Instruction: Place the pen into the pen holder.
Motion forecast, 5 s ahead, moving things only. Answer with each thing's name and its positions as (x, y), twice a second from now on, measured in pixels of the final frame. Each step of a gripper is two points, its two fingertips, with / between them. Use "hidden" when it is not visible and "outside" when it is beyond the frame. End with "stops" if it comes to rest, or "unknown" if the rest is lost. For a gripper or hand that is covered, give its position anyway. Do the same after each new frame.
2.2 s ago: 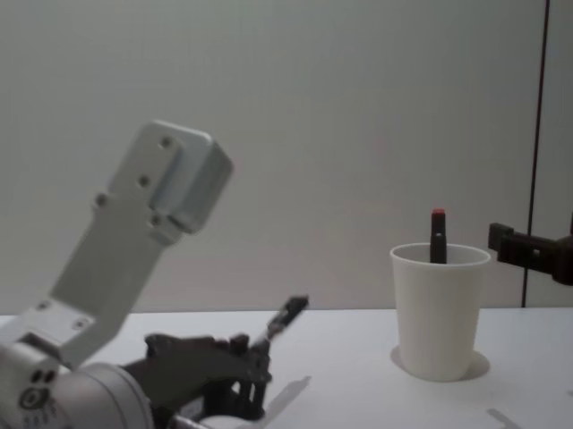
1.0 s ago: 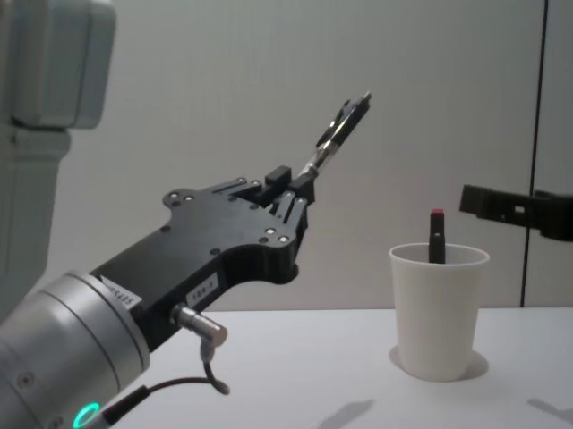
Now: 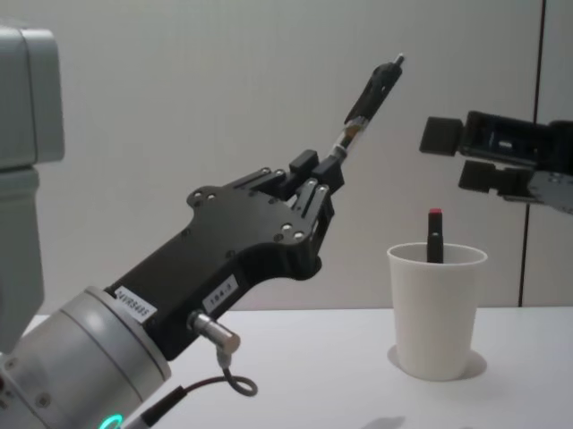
right gripper: (427, 135)/(465, 175) (399, 126)/(437, 175) (357, 125)/(399, 179) (315, 119)/(364, 177) (300, 96)/(351, 157) (320, 51)/(369, 121) (333, 31)/(377, 105) (322, 81)/(372, 144) (310, 72)/(363, 137) (317, 52)/(369, 121) (317, 73)/(368, 133)

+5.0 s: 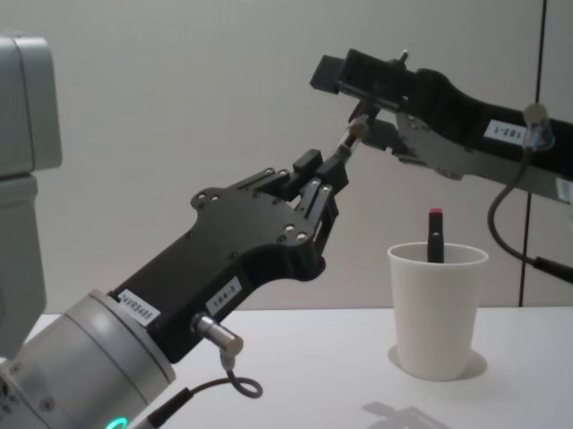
right gripper: (317, 73)/(368, 133) (314, 76)/(365, 136) (314, 77)/(362, 132) (323, 86)/(354, 125) (331, 96)/(346, 118) stops

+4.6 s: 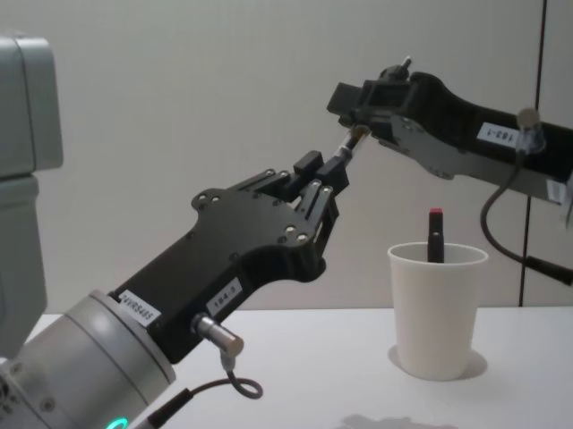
black retractable pen: (348, 150) (348, 150) (348, 150) (348, 150) (355, 154) (364, 159) (367, 157) (382, 145) (425, 107) (459, 70) (484, 72)
left gripper: (315, 158)/(338, 165) (315, 158)/(338, 165) (315, 158)/(338, 165) (315, 158)/(338, 165) (309, 156)/(348, 166) (293, 151)/(371, 171) (282, 150)/(382, 176) stops
right gripper: (333, 97)/(345, 117) (333, 97)/(345, 117) (333, 97)/(345, 117) (333, 97)/(345, 117) (333, 98)/(345, 117) (334, 99)/(345, 117) (337, 98)/(348, 115) (352, 88)/(363, 104) (398, 55)/(409, 68) (432, 20)/(444, 25) (455, 29)/(467, 33)

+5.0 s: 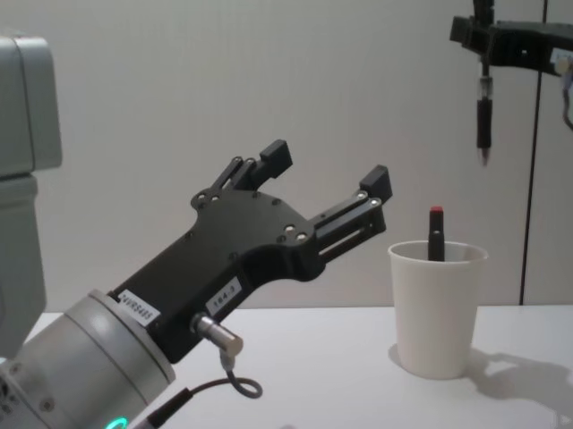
black retractable pen: (484, 72) (487, 99) (472, 125) (448, 154) (431, 180) (426, 212) (433, 290) stops
right gripper: (455, 29)/(467, 33) (457, 62)/(469, 64) (443, 91)/(456, 91) (419, 120)/(432, 119) (403, 144)/(417, 142) (397, 152)/(417, 147) (381, 157)/(424, 146) (373, 161)/(434, 145) (373, 161)/(434, 145) (402, 149)/(465, 126) (443, 157)/(509, 133)

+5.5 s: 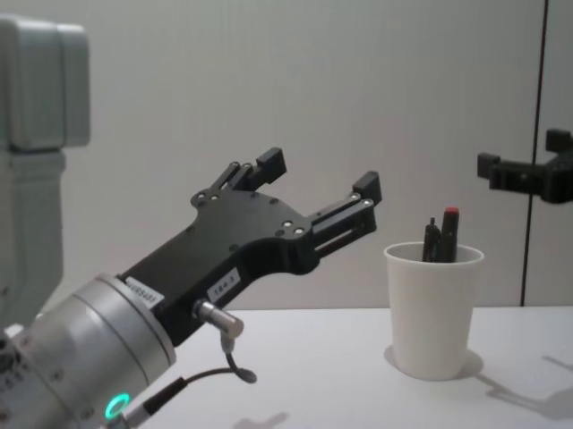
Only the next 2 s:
left gripper: (277, 158)/(372, 182) (255, 171)/(346, 194) (235, 180)/(322, 203) (218, 183)/(304, 208) (201, 187)/(286, 214)
right gripper: (483, 164)/(552, 140) (490, 204)/(565, 186) (494, 229)/(571, 215) (494, 232)/(571, 219) (495, 236)/(571, 223)

